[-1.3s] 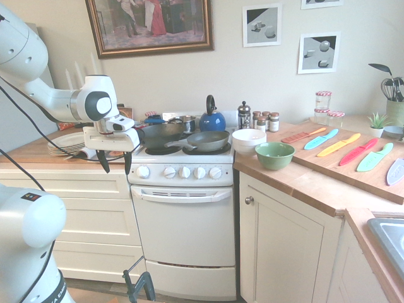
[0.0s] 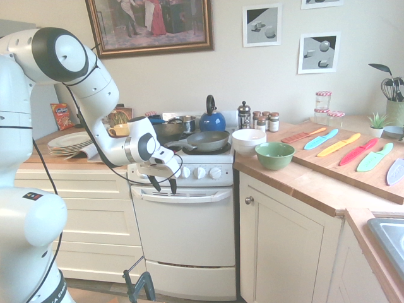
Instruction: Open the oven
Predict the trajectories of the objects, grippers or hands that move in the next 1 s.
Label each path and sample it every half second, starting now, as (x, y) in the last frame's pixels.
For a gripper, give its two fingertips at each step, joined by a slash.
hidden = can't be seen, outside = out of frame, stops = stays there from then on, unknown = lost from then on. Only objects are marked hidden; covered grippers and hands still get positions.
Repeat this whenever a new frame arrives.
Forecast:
white oven door: (186, 227) (186, 227) (183, 235)
robot gripper: (159, 191)/(174, 194) (164, 192)/(179, 194) (160, 224)/(177, 225)

